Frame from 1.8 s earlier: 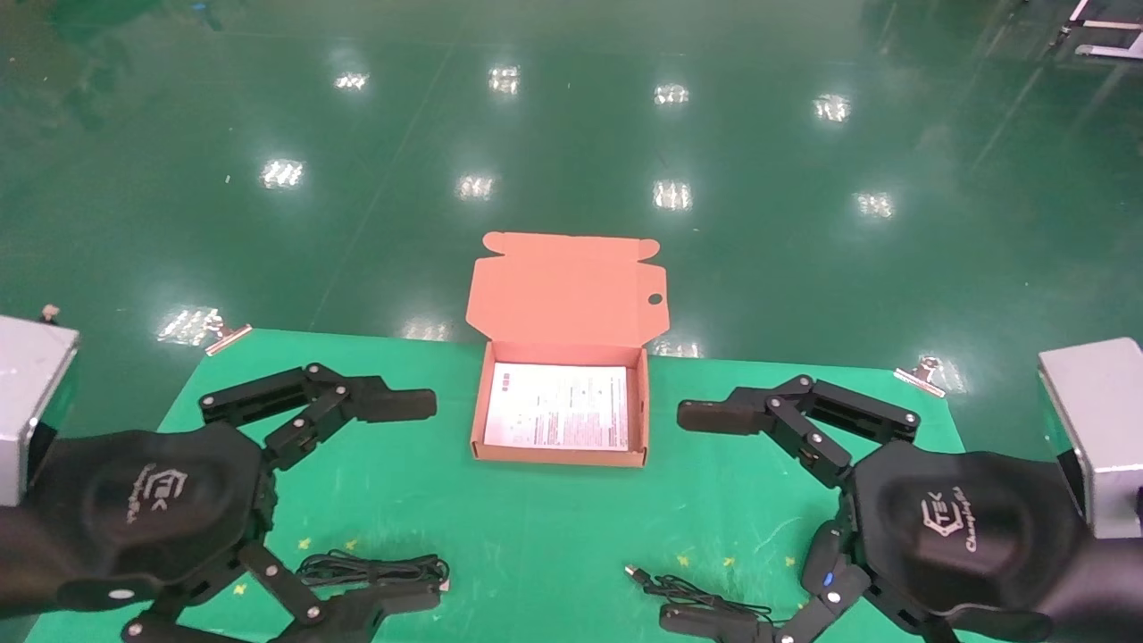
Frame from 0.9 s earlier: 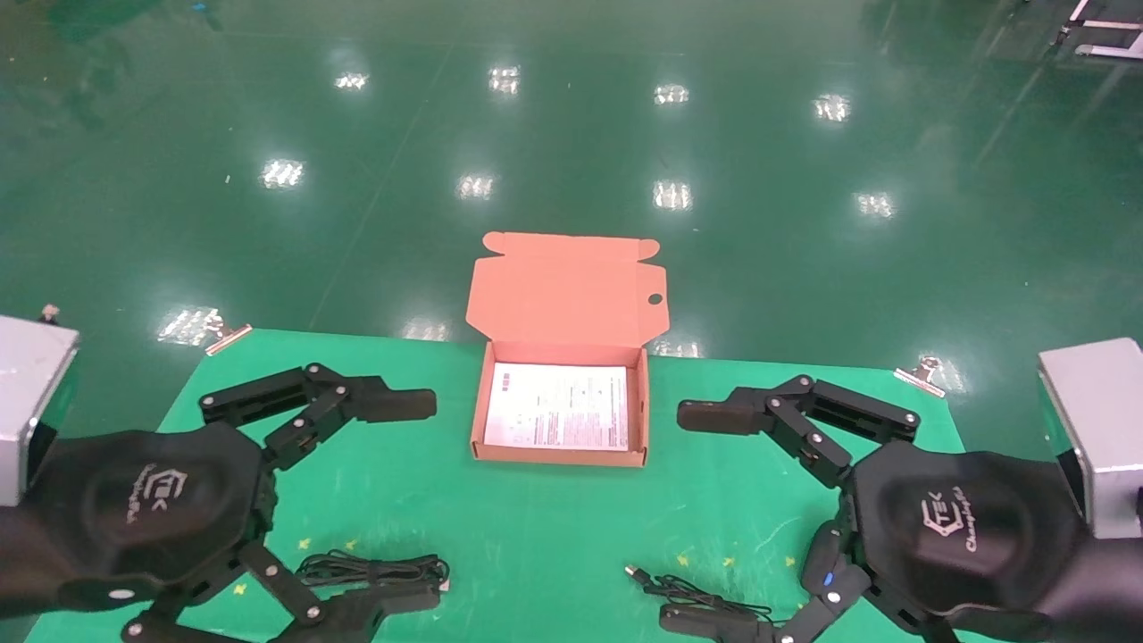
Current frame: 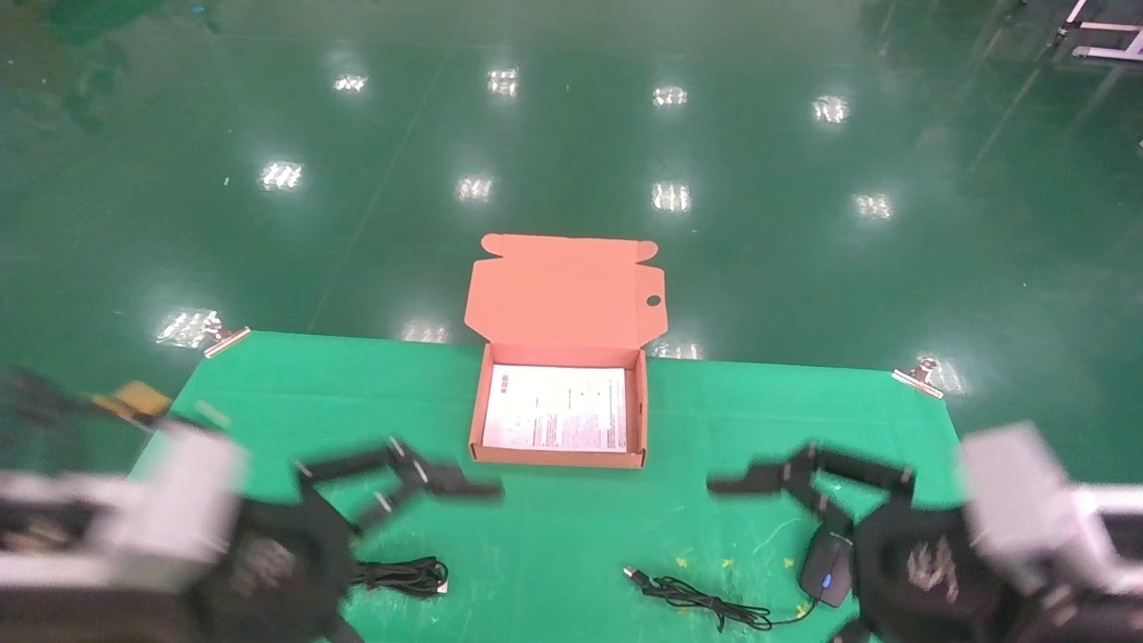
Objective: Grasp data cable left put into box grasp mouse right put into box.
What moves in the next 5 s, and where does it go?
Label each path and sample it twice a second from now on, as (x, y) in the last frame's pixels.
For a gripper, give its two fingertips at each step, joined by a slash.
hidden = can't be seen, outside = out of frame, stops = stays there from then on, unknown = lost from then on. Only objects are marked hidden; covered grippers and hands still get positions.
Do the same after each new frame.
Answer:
bundled black data cable: (373, 572) (373, 572) (373, 572) (373, 572) (373, 572) (373, 572) (374, 572) (376, 574) (366, 545) (354, 463) (377, 295)
black wired mouse: (827, 564) hidden hidden hidden hidden (827, 564) (827, 564) (827, 564) (832, 554) (801, 499) (644, 330)
robot's left gripper: outside/(481, 504) outside/(460, 574) (363, 619)/(386, 544) (365, 622)/(377, 549) (364, 630)/(373, 558) (357, 623)/(366, 554) (362, 616)/(369, 563) (367, 601)/(371, 579) (359, 565)/(360, 555) (342, 459)/(343, 450) (367, 312)/(368, 303)
robot's right gripper: outside/(709, 524) outside/(783, 584) (796, 619)/(769, 541) (749, 612)/(728, 538) (741, 632)/(721, 559) (751, 639)/(731, 567) (745, 632)/(730, 574) (737, 617)/(730, 591) (740, 580)/(738, 574) (747, 442)/(747, 438) (665, 290)/(665, 286)

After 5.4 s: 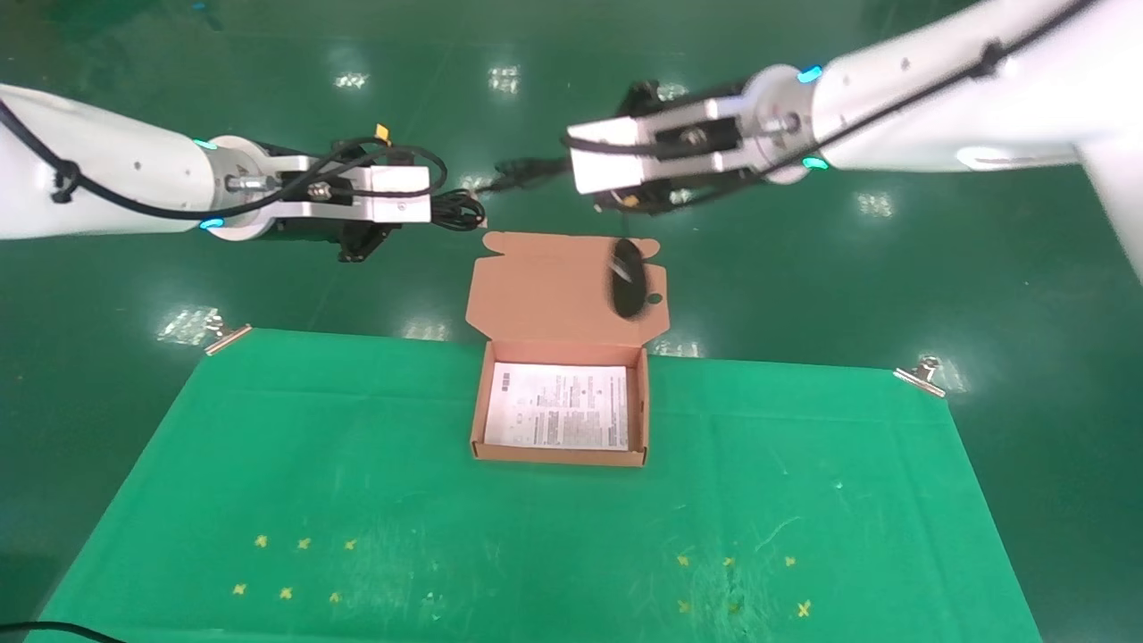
bundled black data cable: (407, 209) (400, 227) (316, 263) (311, 261) (311, 261) (331, 263) (351, 266) (430, 306) (523, 355) (560, 385) (559, 402)
black wired mouse: (627, 279) (595, 268) (577, 296) (595, 373) (516, 422) (526, 426) (536, 430) stops
robot's left gripper: (389, 242)/(389, 233) (383, 240)/(383, 230) (311, 270)/(311, 262) (292, 273)/(292, 264) (292, 273)/(292, 264) (292, 273)/(292, 264) (324, 281)/(324, 272) (453, 320)/(453, 312) (529, 363)/(529, 355) (547, 388)/(548, 380) (542, 348)/(542, 330)
robot's right gripper: (598, 192)/(597, 187) (566, 179)/(565, 174) (568, 239)/(567, 235) (540, 302)/(539, 298) (527, 349)/(527, 345) (568, 381)/(570, 377) (579, 394)/(582, 386) (661, 372)/(672, 344) (746, 389)/(768, 333) (776, 406)/(802, 338) (793, 394)/(817, 322)

